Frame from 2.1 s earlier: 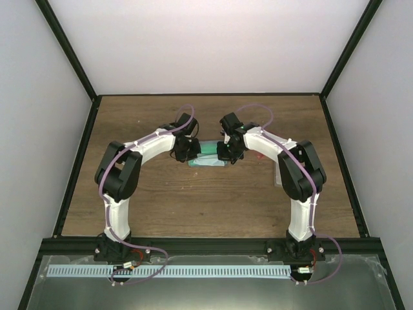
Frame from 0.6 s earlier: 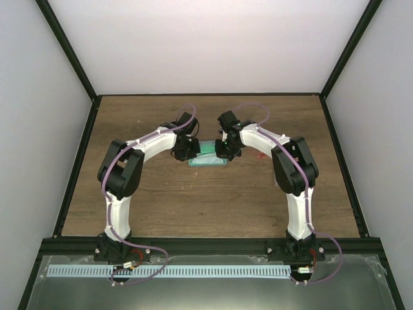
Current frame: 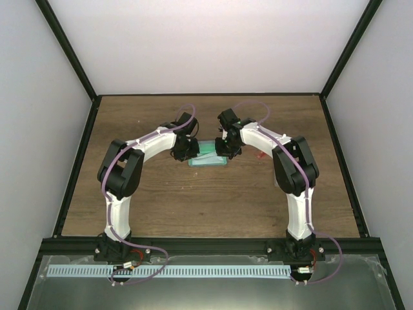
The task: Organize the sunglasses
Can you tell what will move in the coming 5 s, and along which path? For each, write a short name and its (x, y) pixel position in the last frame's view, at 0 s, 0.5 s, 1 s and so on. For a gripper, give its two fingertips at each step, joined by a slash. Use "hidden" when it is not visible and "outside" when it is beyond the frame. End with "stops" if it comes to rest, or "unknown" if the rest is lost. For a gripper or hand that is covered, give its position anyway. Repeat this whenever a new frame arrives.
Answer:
red sunglasses: (267, 147) (267, 147) (267, 147) (267, 147) (267, 147) (267, 147) (266, 147) (266, 147) (264, 152) (260, 161) (257, 165)
left gripper: (192, 159)/(196, 155) (201, 154)/(206, 151) (200, 153)/(205, 150) (198, 152)/(203, 149) (198, 152)/(203, 149) (202, 153)/(207, 149) (205, 153)/(210, 150) (204, 156)/(209, 152) (205, 158)/(210, 154) (206, 159)/(210, 155) (207, 161)/(211, 157)
right gripper: (221, 156)/(217, 153) (217, 155)/(213, 152) (219, 152)/(215, 149) (222, 149)/(218, 146) (229, 145)/(224, 141) (255, 140)/(247, 134) (277, 136)/(266, 129) (274, 140)/(266, 135) (272, 147)/(267, 143) (269, 155)/(265, 151) (262, 160)/(258, 156)

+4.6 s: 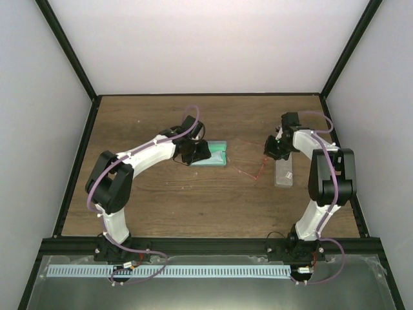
red sunglasses: (259, 163) (256, 166) (255, 168) (256, 169) (256, 169) (255, 166) (255, 164) (252, 168) (250, 175) stops
left gripper: (206, 160)/(210, 156) (207, 162)/(211, 158) (205, 164)/(209, 160) (205, 166)/(209, 162) (210, 169)/(213, 165) (219, 172)/(223, 168) (229, 175)/(233, 171) (238, 173)/(240, 169) (241, 173)/(244, 170) (226, 180)/(229, 177) (223, 147)/(227, 141)
right gripper: (268, 157)/(265, 153) (260, 161)/(256, 157) (257, 167)/(253, 163) (259, 171)/(255, 168) (259, 171)/(255, 168) (258, 169)/(254, 165) (257, 166)/(253, 163) (254, 169)/(251, 165) (252, 174)/(249, 170) stops

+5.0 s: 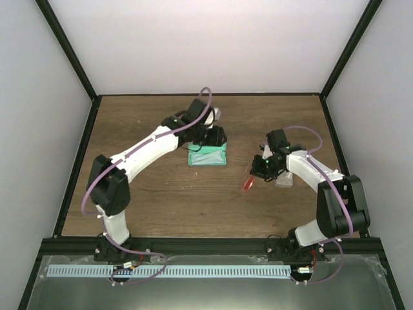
red sunglasses: (251, 176) (251, 179) (252, 181) (251, 180) (251, 180) (251, 180) (251, 180) (249, 180) (245, 182) (243, 179) (243, 178)
left gripper: (223, 145)/(227, 139) (238, 151)/(242, 147) (244, 161)/(247, 158) (243, 165)/(246, 161) (244, 153)/(248, 149) (242, 148)/(245, 144) (241, 161)/(244, 158) (241, 168)/(245, 164) (242, 166)/(246, 162) (233, 167)/(236, 163) (233, 170)/(235, 166)
right gripper: (253, 176)/(250, 172) (253, 178)/(250, 175) (254, 180)/(250, 176) (253, 179)/(250, 176) (253, 178)/(250, 175) (253, 178)/(250, 175) (253, 178)/(250, 175) (251, 179)/(248, 176) (247, 182)/(244, 178) (245, 179)/(242, 176) (245, 178)/(241, 175)

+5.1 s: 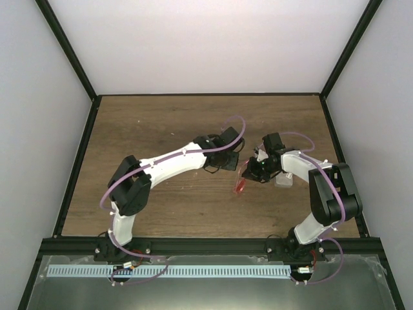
red sunglasses: (243, 178) (244, 179) (243, 180) (238, 179) (232, 178) (227, 178) (227, 179) (226, 180) stops
left gripper: (234, 170)/(236, 167) (239, 180)/(242, 175) (238, 184)/(242, 180) (233, 184)/(237, 179) (227, 181)/(231, 177) (221, 180)/(225, 176) (220, 181)/(224, 177) (219, 183)/(223, 179) (219, 184)/(223, 180) (218, 186)/(222, 182) (217, 187)/(221, 183)
right gripper: (245, 178)/(241, 175) (246, 179)/(243, 175) (245, 179)/(242, 176) (243, 178)/(240, 175) (243, 173)/(240, 170) (242, 170)/(240, 167) (241, 171)/(238, 168) (240, 173)/(237, 169) (238, 174)/(236, 171) (237, 175)/(234, 172) (236, 176)/(233, 173)

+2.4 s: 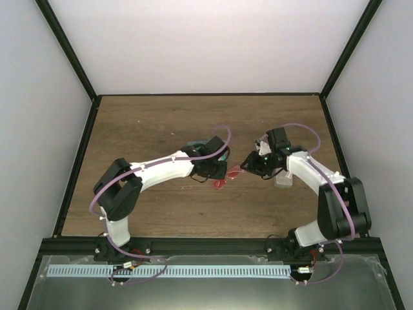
red sunglasses: (227, 178) (227, 179) (226, 180) (226, 181) (226, 182) (225, 182) (225, 183) (225, 184) stops
left gripper: (221, 180)/(225, 176) (220, 181)/(224, 177) (220, 182)/(224, 179) (219, 184)/(223, 180) (218, 185)/(222, 181) (217, 187)/(221, 183) (216, 188)/(220, 184) (215, 190)/(219, 186) (215, 191)/(218, 187) (214, 193)/(218, 188) (213, 194)/(217, 190)
right gripper: (243, 170)/(240, 167) (241, 171)/(239, 168) (240, 172)/(237, 169) (239, 174)/(236, 170) (237, 175)/(234, 172) (236, 176)/(233, 173) (235, 177)/(232, 174) (233, 178)/(230, 175) (232, 180)/(229, 176) (231, 181)/(227, 178) (229, 182)/(226, 179)

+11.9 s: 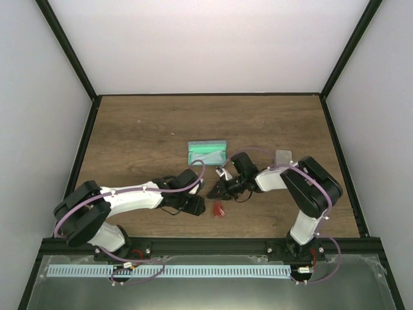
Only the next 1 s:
left gripper: (201, 214)/(205, 209) (204, 212)/(208, 206) (201, 195)/(204, 188)
right gripper: (211, 199)/(206, 196) (219, 171)/(216, 166) (228, 190)/(226, 185)

